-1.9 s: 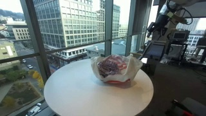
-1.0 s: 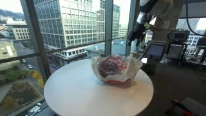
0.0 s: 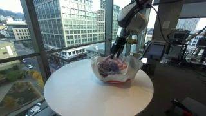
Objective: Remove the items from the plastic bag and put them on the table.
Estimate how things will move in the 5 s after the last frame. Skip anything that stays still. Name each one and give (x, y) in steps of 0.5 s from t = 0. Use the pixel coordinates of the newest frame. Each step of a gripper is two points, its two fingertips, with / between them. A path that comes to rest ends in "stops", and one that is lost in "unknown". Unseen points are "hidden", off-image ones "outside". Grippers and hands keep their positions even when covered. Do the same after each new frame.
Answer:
purple checkered cloth: (108, 69) (108, 69) (108, 69) (108, 69) (108, 69) (104, 69) (100, 69) (97, 69) (96, 81) (97, 92) (98, 98)
gripper: (117, 58)/(112, 59) (115, 64)/(111, 68) (111, 62)/(108, 67) (112, 64)/(109, 67) (109, 68)/(109, 68) (105, 61)/(104, 61) (102, 44)/(102, 43) (100, 43)/(99, 42) (96, 61)/(96, 61) (102, 74)/(101, 74) (105, 71)/(103, 73)

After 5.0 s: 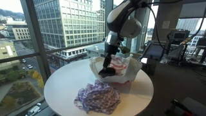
black case with strap: (107, 73) (107, 73) (107, 73) (107, 73) (107, 74) (108, 74) (108, 74) (107, 74) (107, 72) (108, 69) (109, 65)
gripper: (105, 71)/(103, 73) (110, 62)/(109, 65) (109, 62)/(106, 64) (111, 64)/(105, 64) (116, 68)/(109, 69) (117, 70)/(110, 71) (115, 72)/(111, 73) (112, 73)/(112, 73) (112, 72)/(111, 72) (116, 68)/(115, 68) (119, 64)/(118, 64)

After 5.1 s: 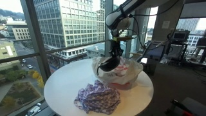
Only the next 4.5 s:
black case with strap: (109, 64) (102, 62) (96, 70) (91, 82) (88, 85) (87, 86) (86, 86) (84, 86) stops
gripper: (118, 62)/(118, 62) (111, 58)/(110, 58) (103, 69)/(103, 69) (97, 81)/(97, 81) (92, 81)/(92, 82) (90, 83)/(89, 83) (89, 79)/(88, 83) (94, 71)/(91, 74) (101, 63)/(97, 64) (111, 59)/(108, 63)

